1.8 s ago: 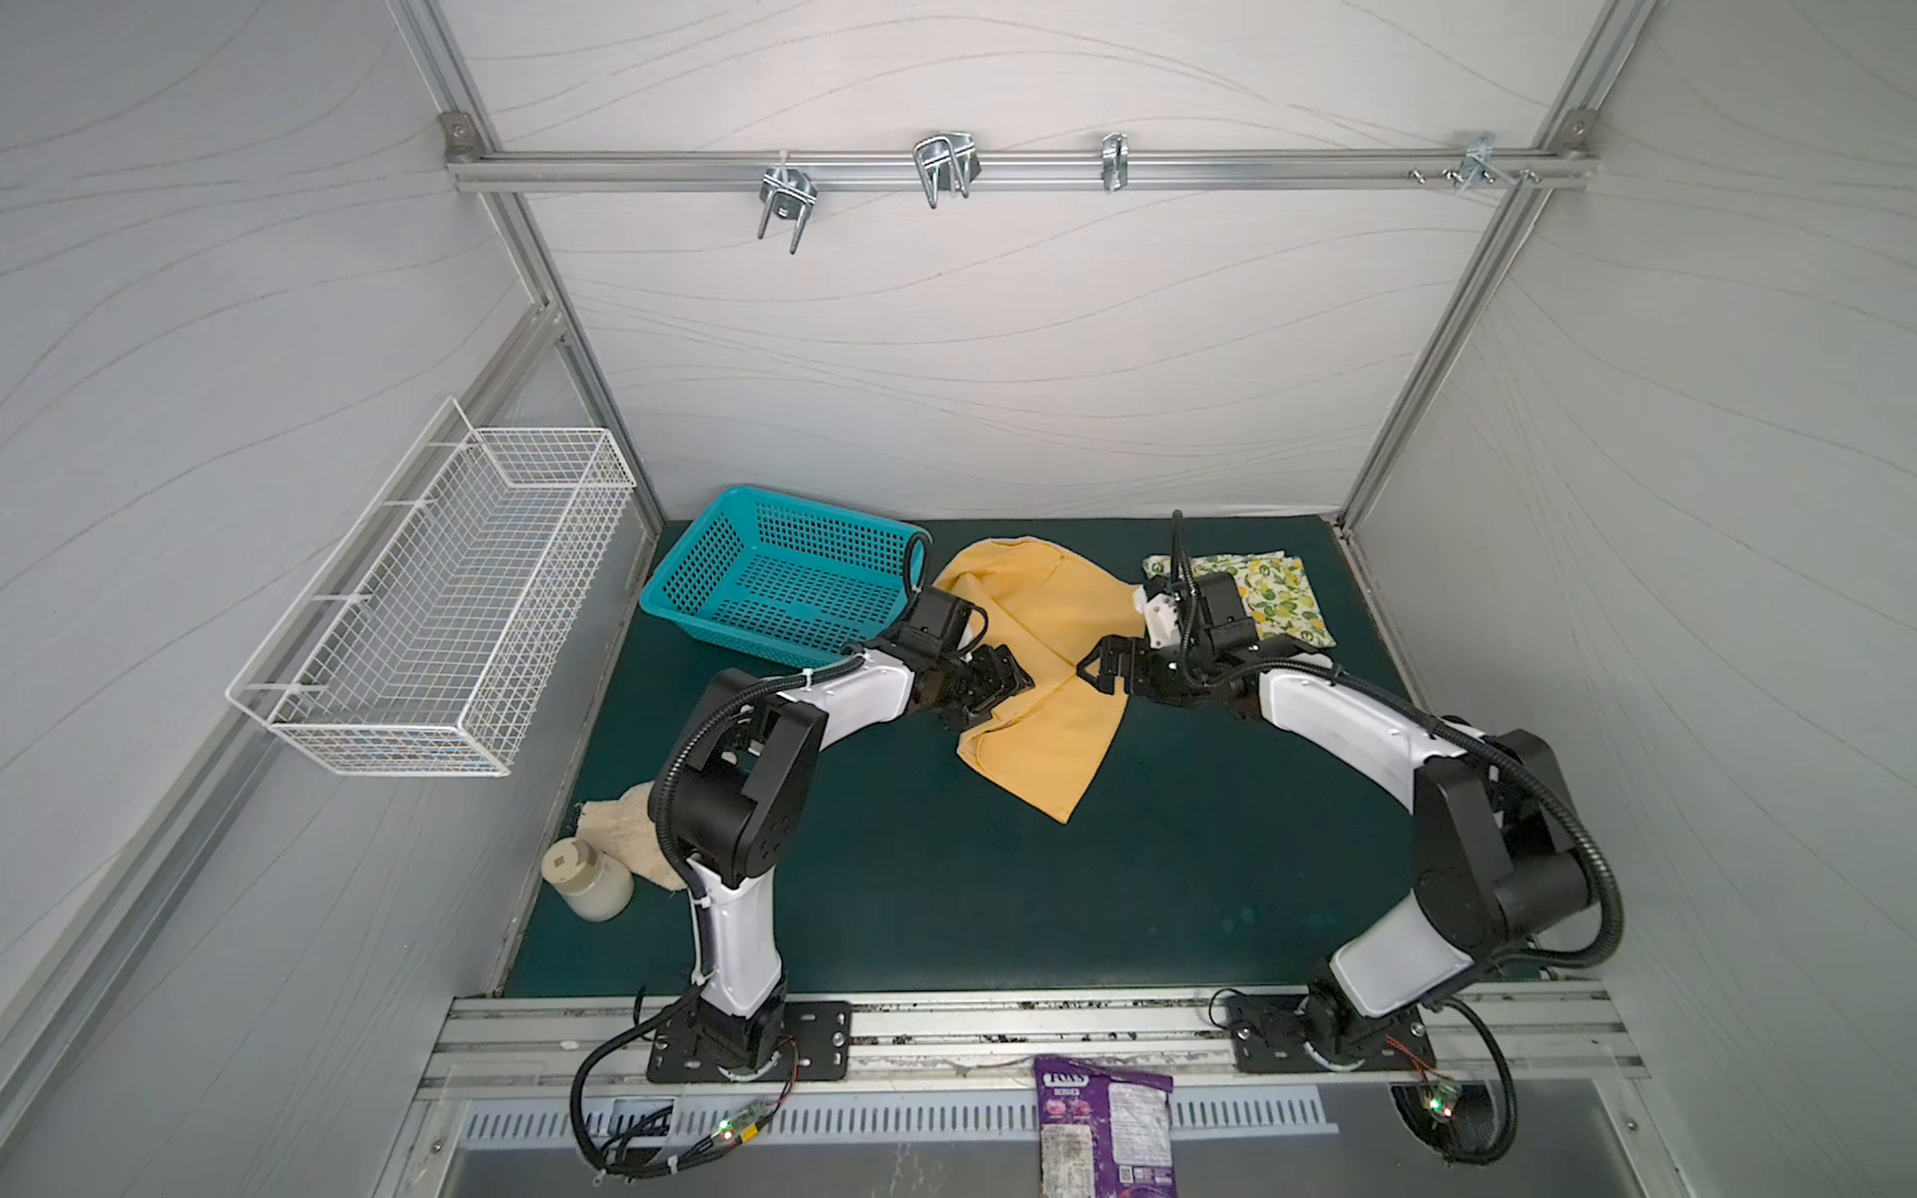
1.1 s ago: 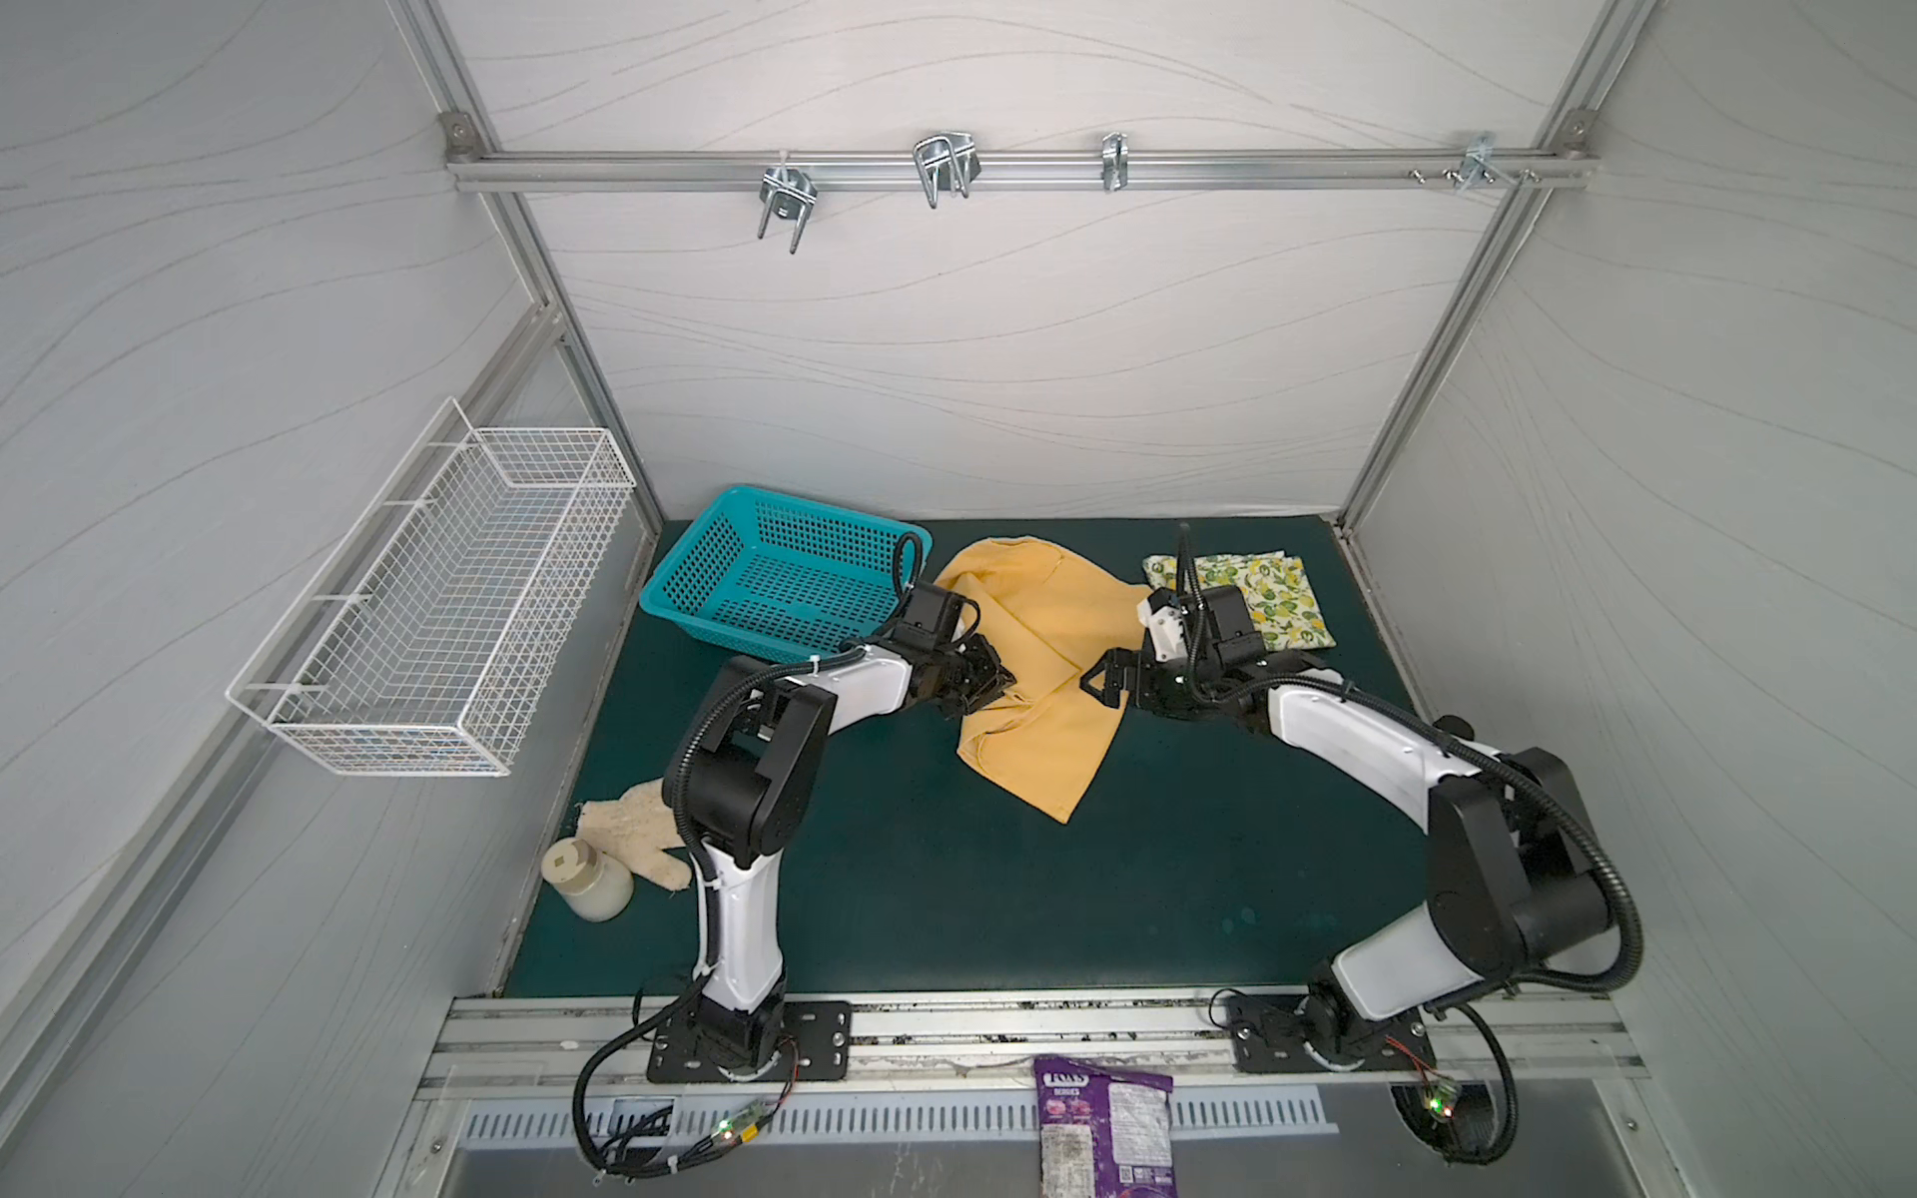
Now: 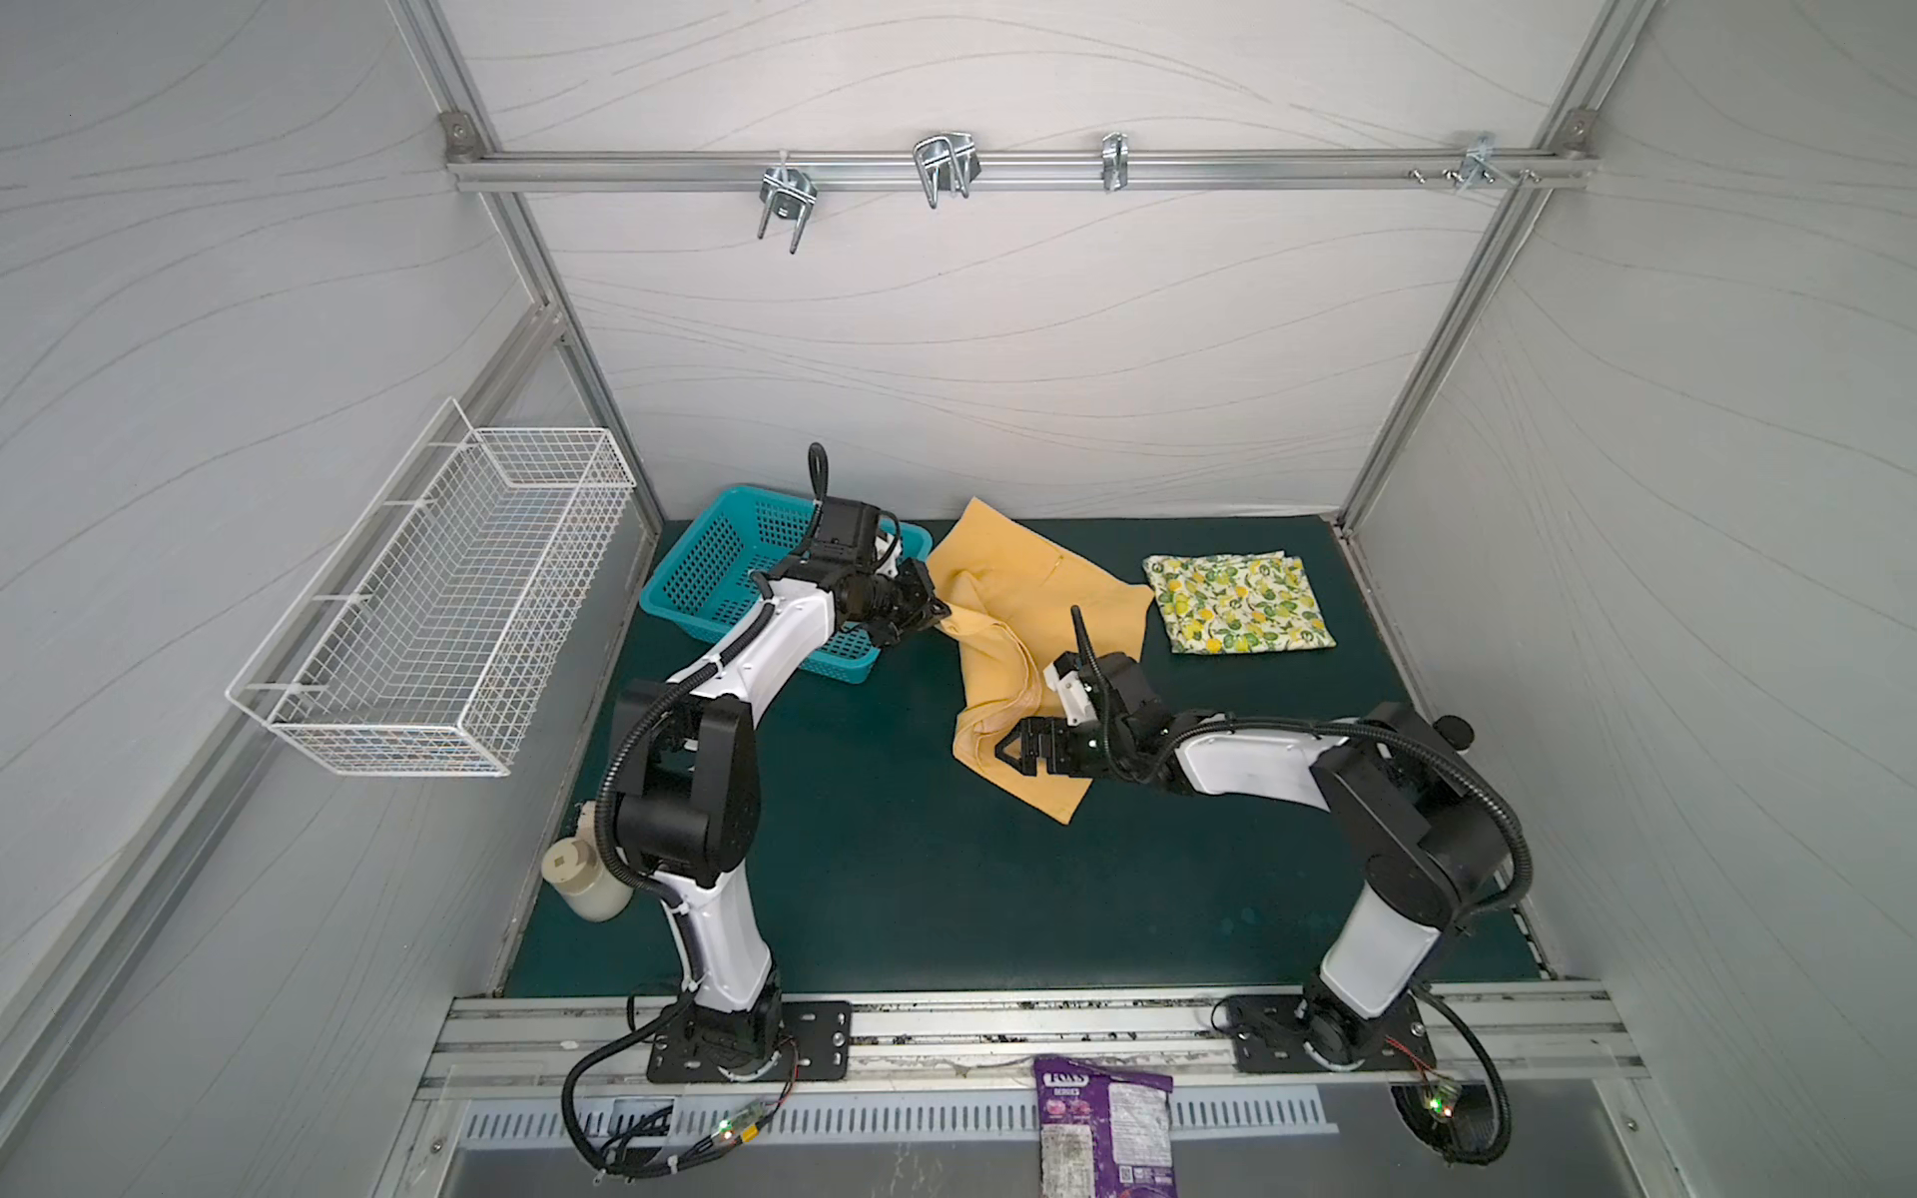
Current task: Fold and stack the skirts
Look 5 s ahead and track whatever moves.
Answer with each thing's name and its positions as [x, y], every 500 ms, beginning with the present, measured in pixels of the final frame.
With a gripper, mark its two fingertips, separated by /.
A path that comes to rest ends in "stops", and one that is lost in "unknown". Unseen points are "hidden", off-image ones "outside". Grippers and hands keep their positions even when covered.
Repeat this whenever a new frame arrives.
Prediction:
yellow skirt: [1036, 647] [1033, 641] [1009, 695] [1003, 728] [993, 750] [991, 755] [991, 755] [1013, 760] [1039, 767] [1061, 773] [1065, 777]
robot's left gripper: [945, 612]/[945, 612] [935, 584]/[935, 584] [943, 578]/[943, 578] [973, 581]/[973, 581] [967, 601]/[967, 601] [965, 601]/[966, 601] [965, 601]/[965, 601] [962, 600]/[962, 600] [993, 599]/[993, 599] [1007, 595]/[1022, 589] [992, 642]/[1039, 621]
robot's right gripper: [994, 750]/[1046, 752] [964, 798]/[1018, 798] [889, 866]/[942, 862] [875, 898]/[936, 879] [1051, 706]/[1115, 712] [1117, 727]/[1167, 741] [1129, 727]/[1151, 735] [1148, 741]/[1149, 742] [1205, 753]/[1205, 753] [1223, 802]/[1223, 802] [1209, 800]/[1219, 808]

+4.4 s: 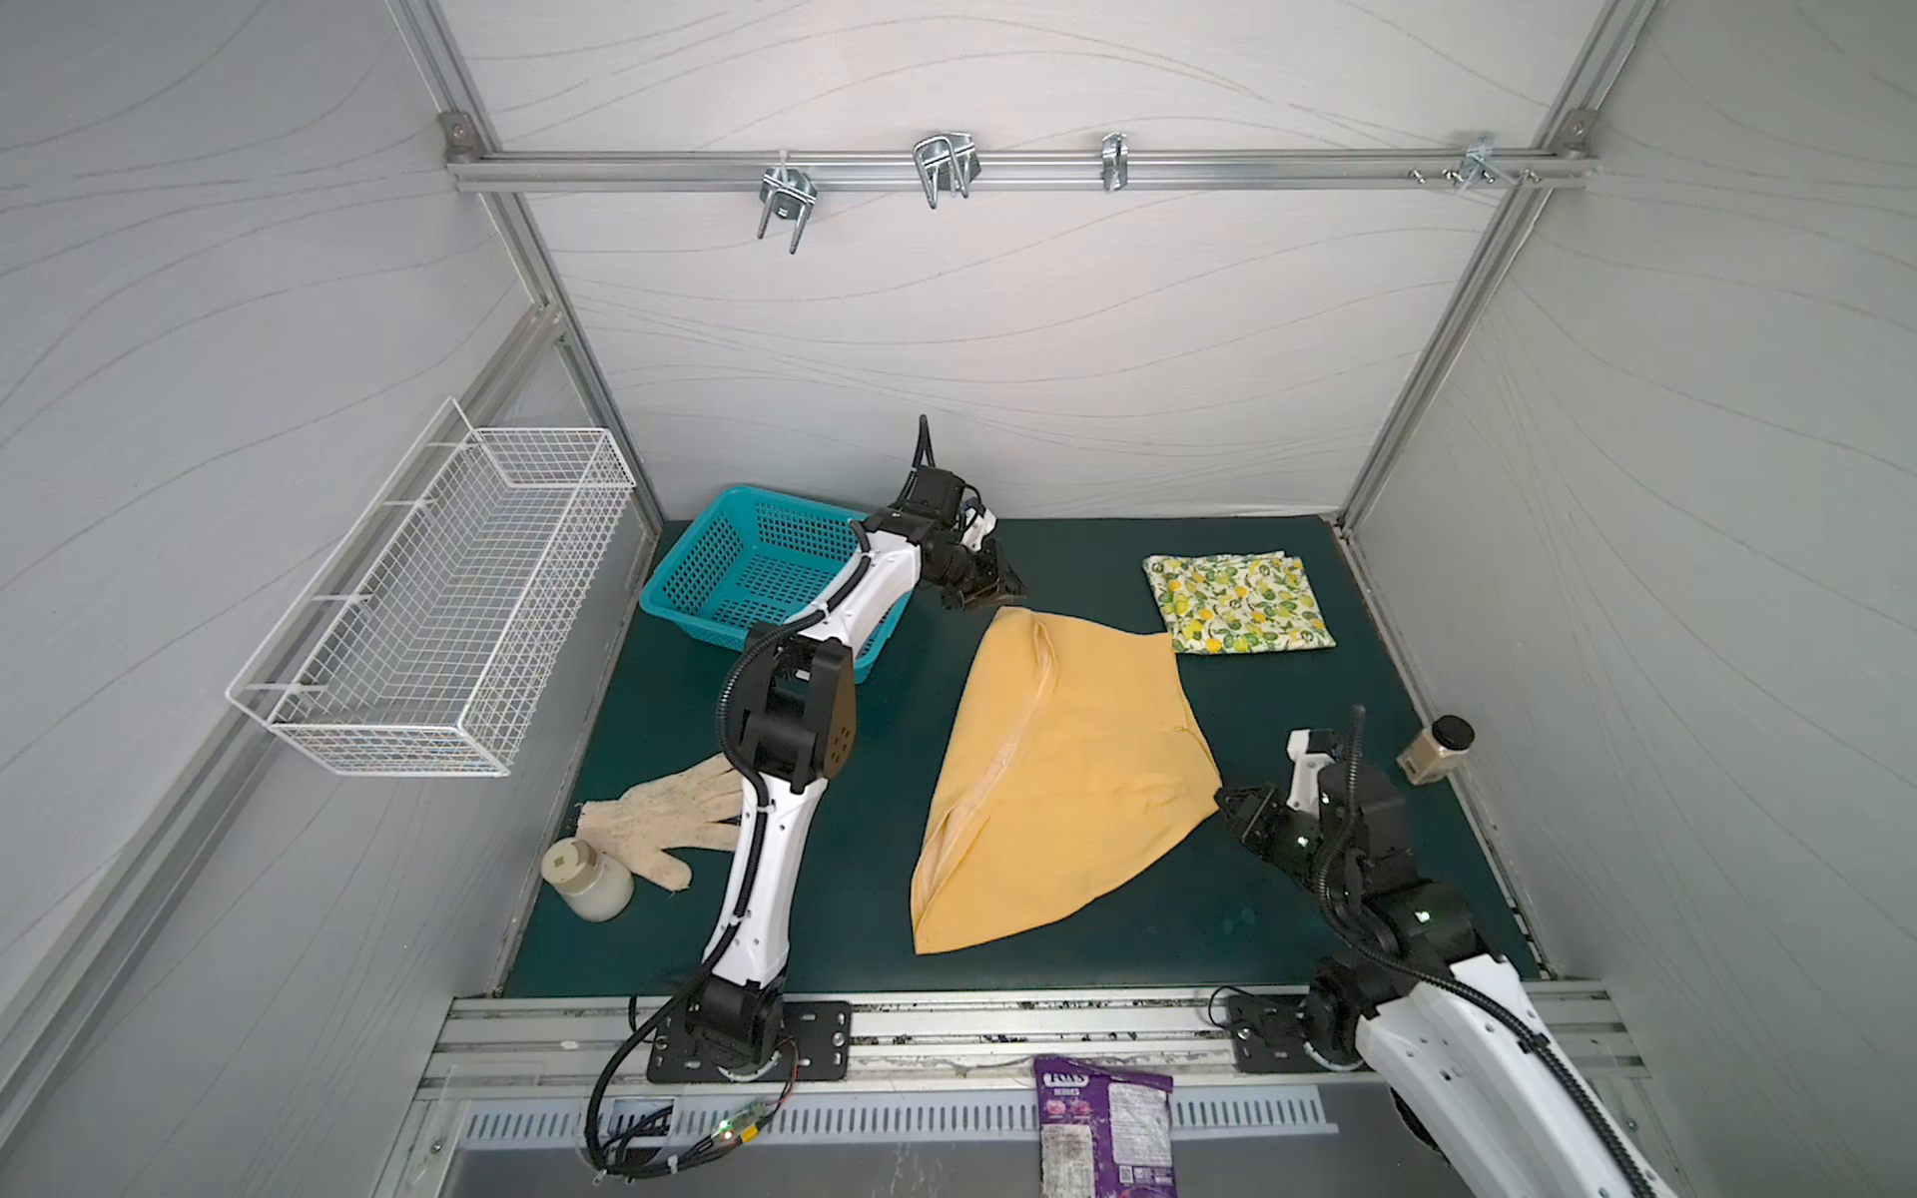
robot's left gripper: [1012, 596]/[1023, 591] [983, 626]/[1025, 608] [1035, 716]/[1088, 685] [1068, 738]/[1112, 696] [1043, 722]/[1089, 681] [969, 698]/[1024, 664] [929, 660]/[992, 641] [1007, 613]/[1074, 617] [986, 644]/[1047, 651] [989, 649]/[1049, 656] [974, 643]/[1028, 652]
robot's right gripper: [1223, 796]/[1223, 796] [1215, 807]/[1215, 808] [1189, 712]/[1242, 742] [1148, 747]/[1200, 775] [1129, 762]/[1182, 783] [1133, 772]/[1187, 792] [1142, 788]/[1196, 808] stops

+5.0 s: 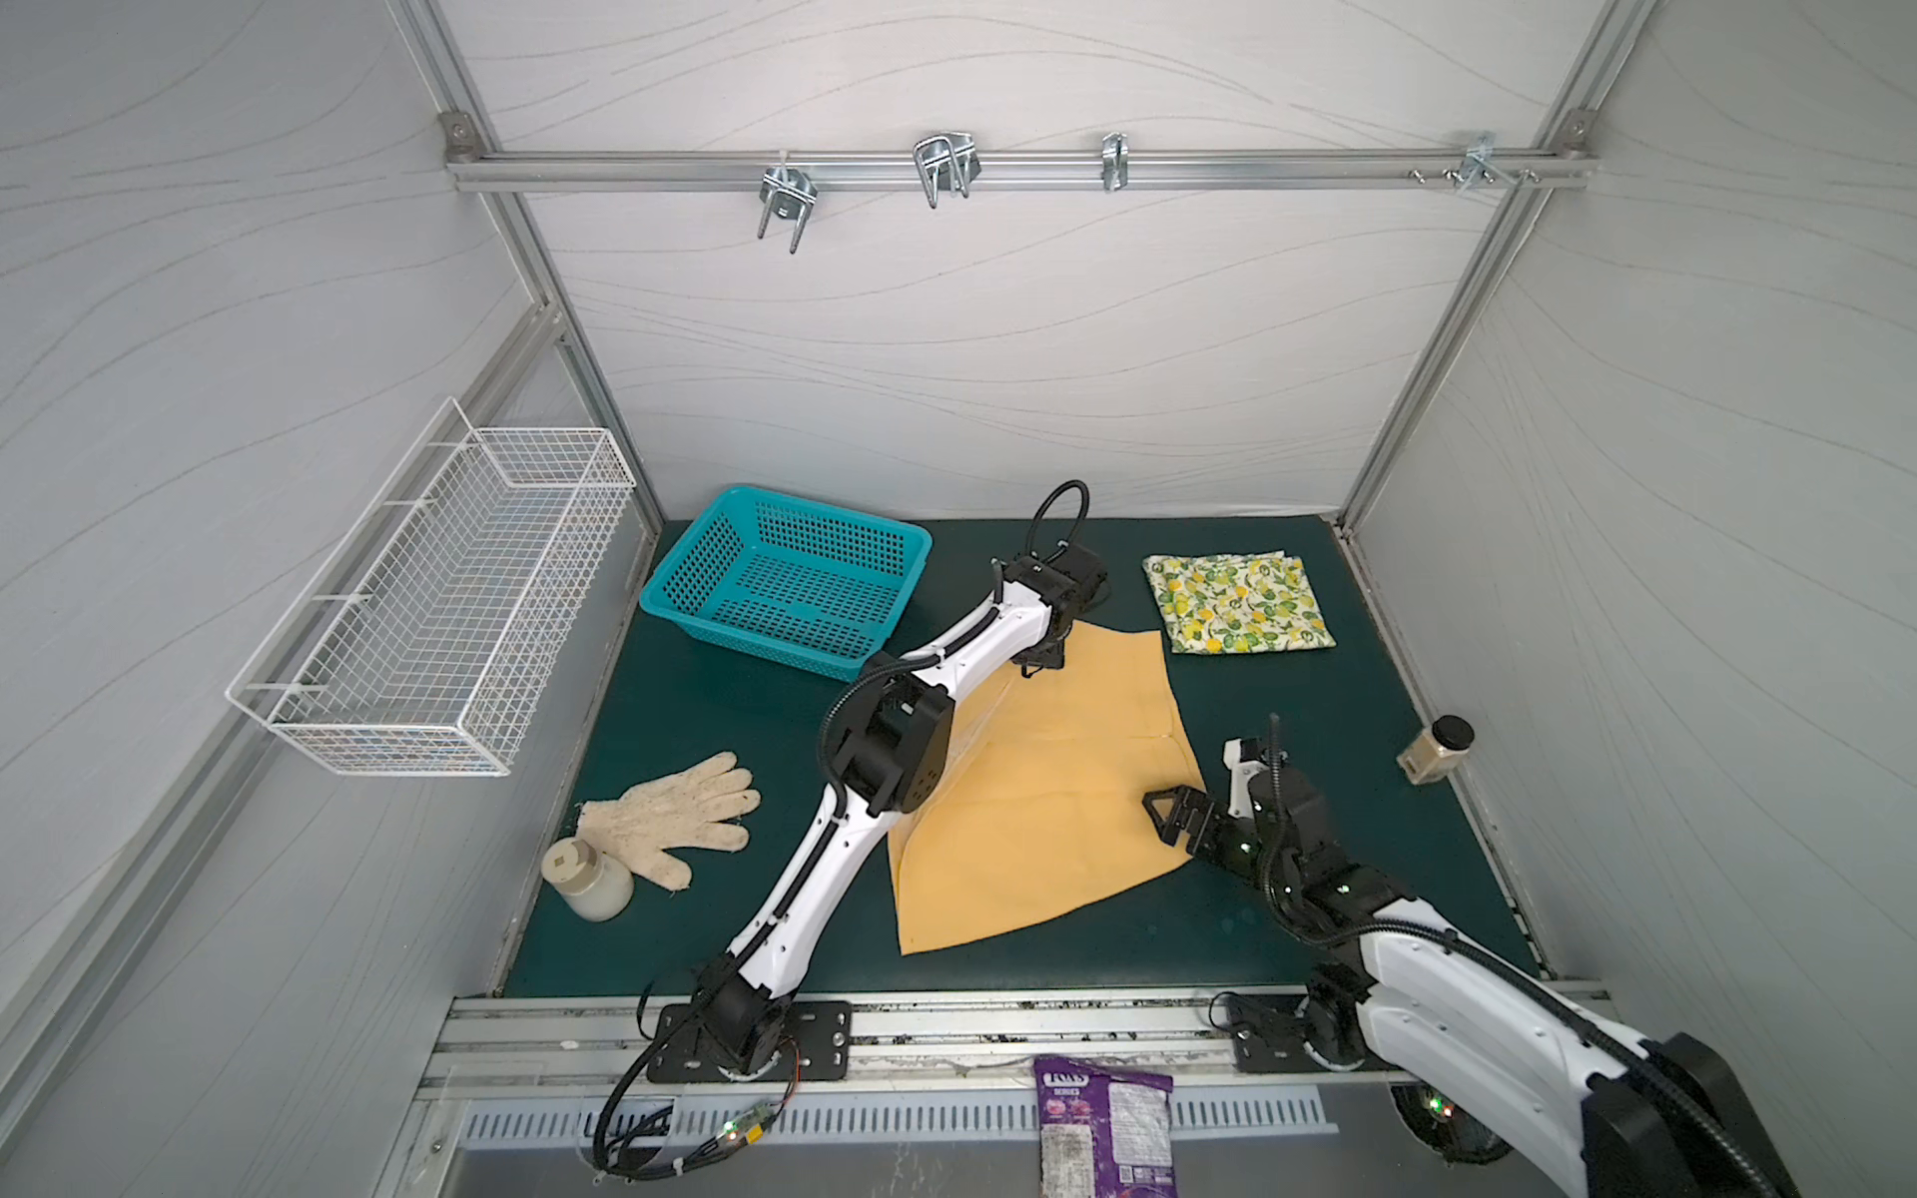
yellow skirt: [1048, 785] [1040, 775] [1033, 767] [1033, 767] [1033, 767] [1025, 755] [1007, 731] [993, 718] [982, 707] stops
robot's left gripper: [974, 643]/[1028, 652] [922, 637]/[978, 645] [890, 620]/[950, 627] [922, 618]/[992, 610] [941, 772]/[1007, 753] [937, 746]/[1000, 726] [927, 682]/[988, 667] [926, 654]/[988, 646] [899, 629]/[969, 607] [822, 789]/[876, 739] [799, 826]/[834, 774]
robot's right gripper: [1147, 799]/[1200, 821] [1148, 799]/[1201, 822] [1151, 804]/[1204, 826] [1151, 783]/[1208, 804] [1149, 753]/[1212, 768] [1144, 783]/[1205, 803] [1096, 798]/[1156, 814] [1017, 816]/[1082, 821] [1016, 772]/[1086, 754] [1004, 827]/[1064, 781] [1008, 847]/[1066, 799]

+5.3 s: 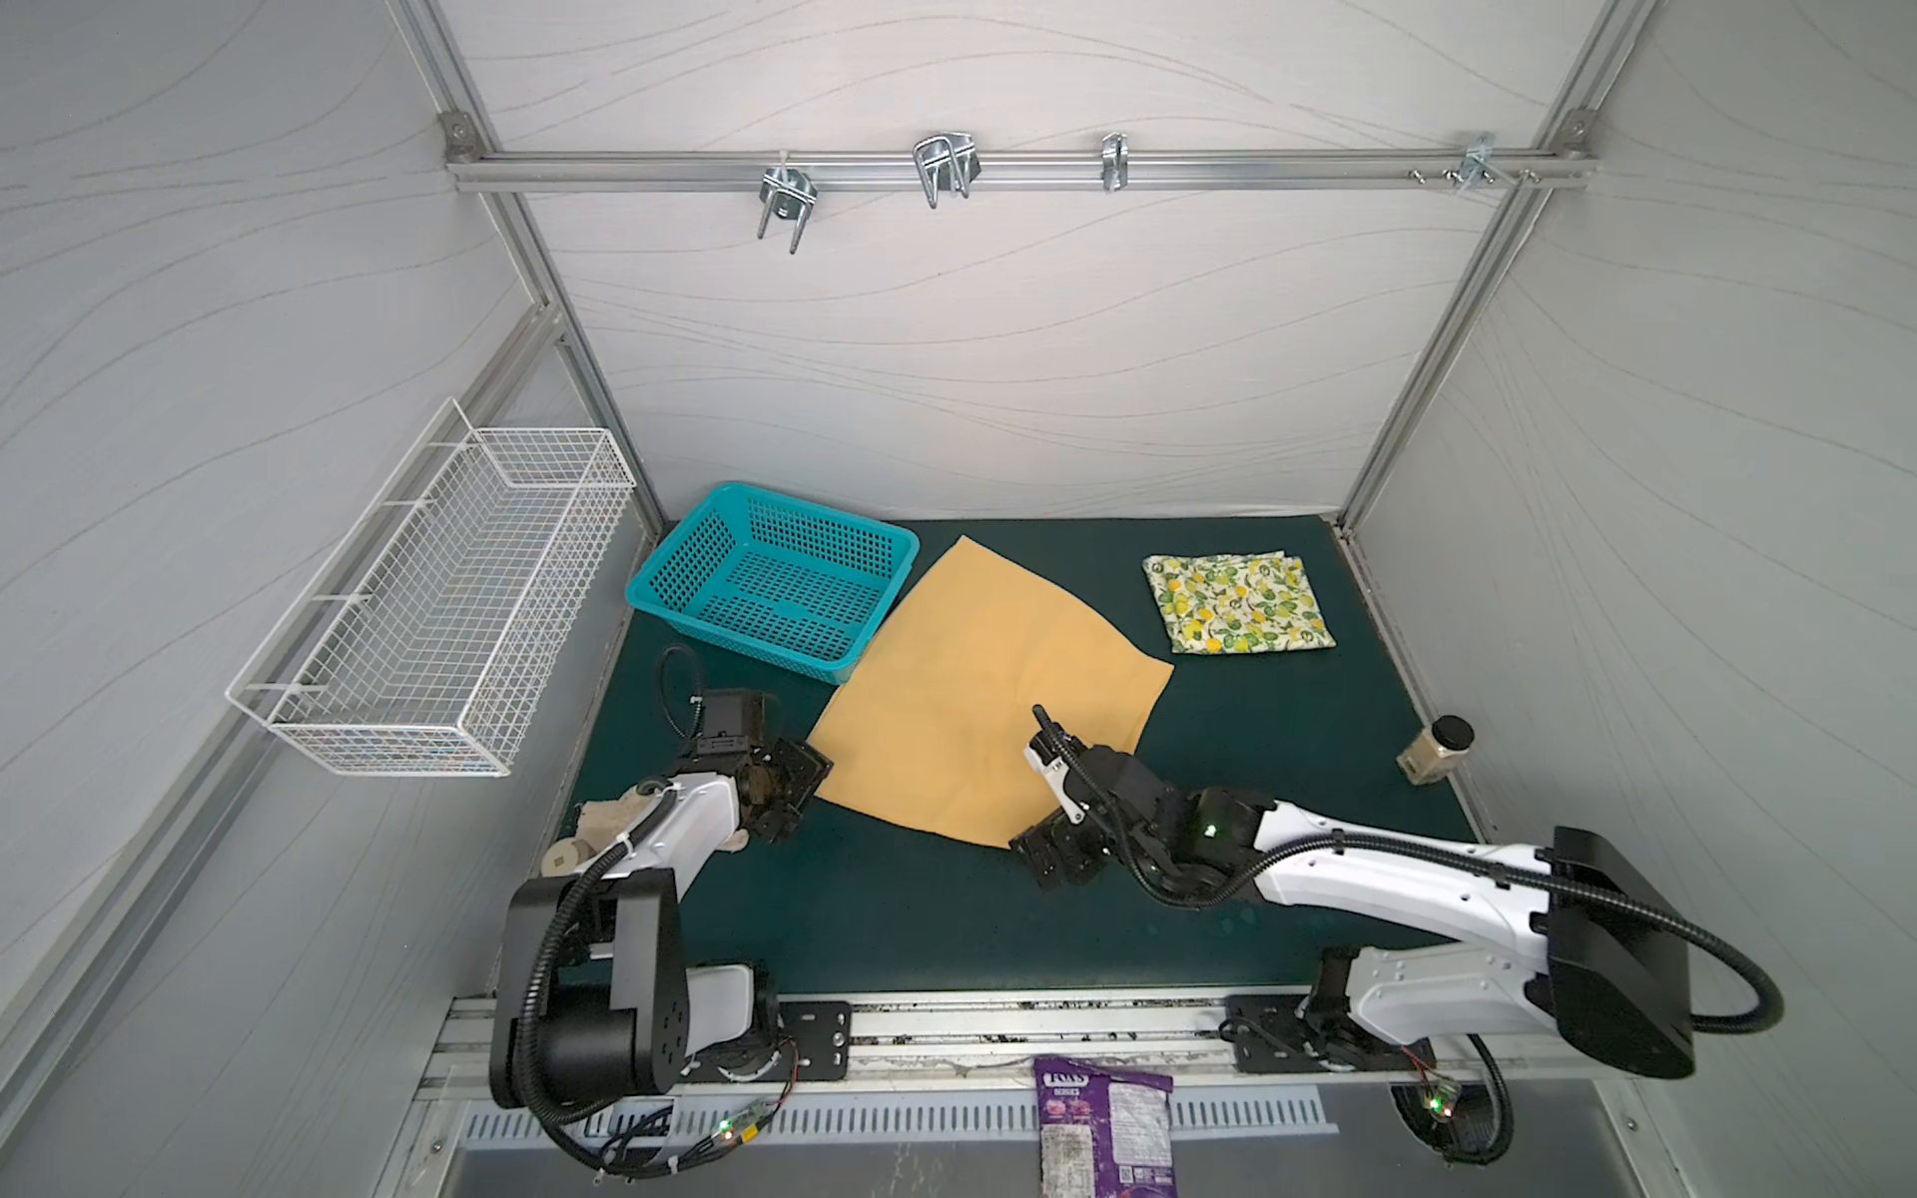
robot's left gripper: [798, 811]/[827, 769] [796, 796]/[815, 769] [801, 779]/[804, 775] [803, 779]/[804, 779] [796, 739]/[797, 739] [794, 726]/[794, 726] [791, 718]/[791, 718] [790, 714]/[790, 714] [787, 702]/[787, 702] stops
robot's right gripper: [1009, 841]/[1068, 794] [1015, 845]/[1074, 799] [1016, 847]/[1076, 801] [1020, 855]/[1079, 808] [1012, 915]/[1058, 860] [1011, 907]/[1055, 854] [1021, 890]/[1056, 854] [1021, 878]/[1043, 858] [1026, 874]/[1037, 864] [1014, 896]/[1016, 894] [1033, 897]/[1033, 896]

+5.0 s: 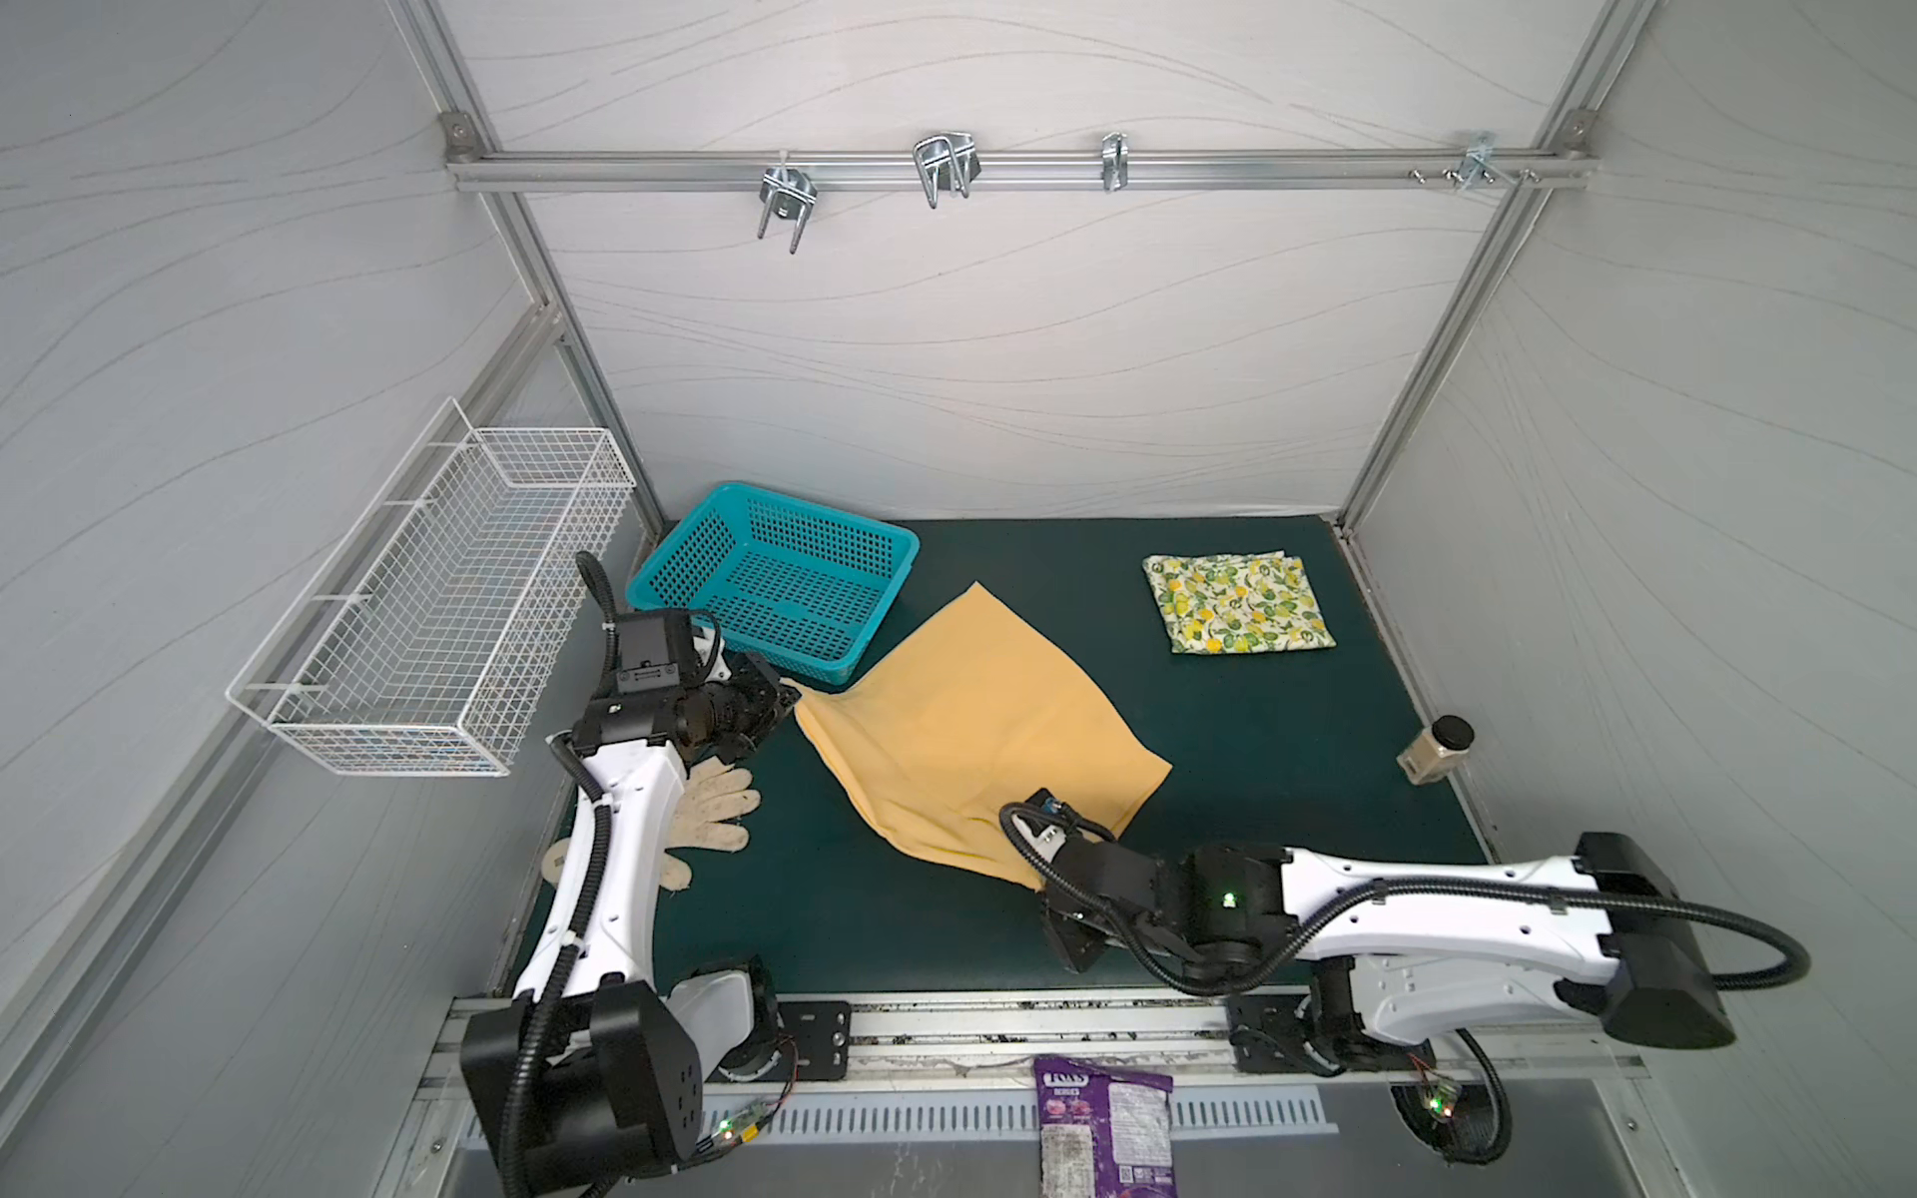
yellow skirt: [977, 743] [995, 738] [1014, 734] [1015, 730] stops
robot's left gripper: [794, 696]/[794, 696] [867, 664]/[867, 664] [906, 619]/[906, 619] [922, 610]/[922, 610] [933, 612]/[933, 611] [944, 599]/[946, 597] [943, 613]/[954, 602] [947, 615]/[960, 603] [943, 656]/[957, 644] [936, 687]/[968, 659] [930, 705]/[967, 673]
robot's right gripper: [1033, 897]/[1033, 896] [1100, 871]/[1100, 871] [1143, 821]/[1143, 821] [1164, 779]/[1164, 779] [1168, 762]/[1168, 762] [1168, 758]/[1168, 758] [1168, 758]/[1168, 758] [1171, 752]/[1172, 753] [1171, 722]/[1200, 736] [1141, 721]/[1190, 742] [1133, 733]/[1186, 757]

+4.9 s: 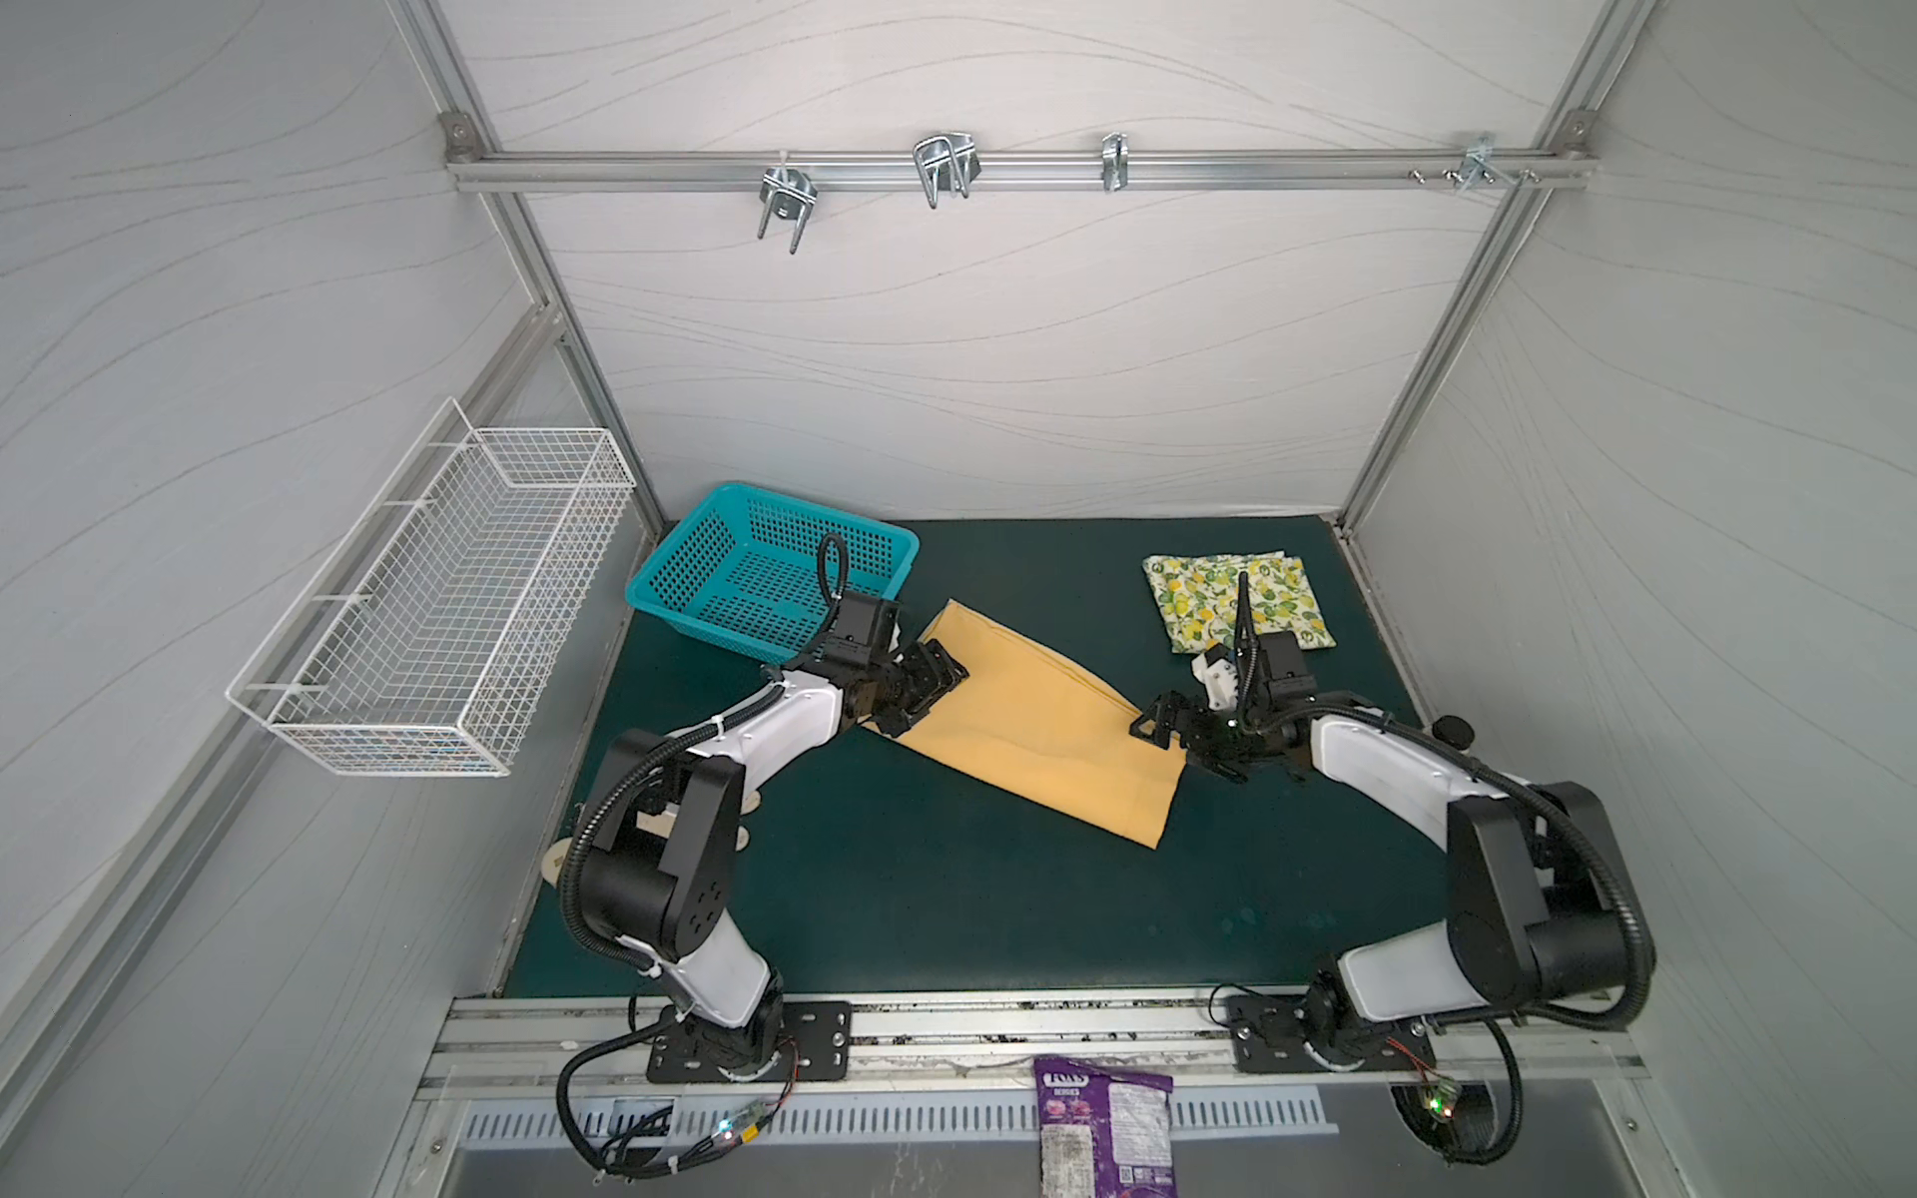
robot's right gripper: [1134, 729]/[1187, 753] [1132, 721]/[1185, 747] [1133, 702]/[1184, 728] [1122, 672]/[1174, 694] [1132, 685]/[1185, 708] [1142, 708]/[1181, 725] [1157, 719]/[1174, 727] [1171, 718]/[1174, 720] [1175, 732]/[1178, 734] [1152, 701]/[1191, 727] [1119, 701]/[1166, 727]

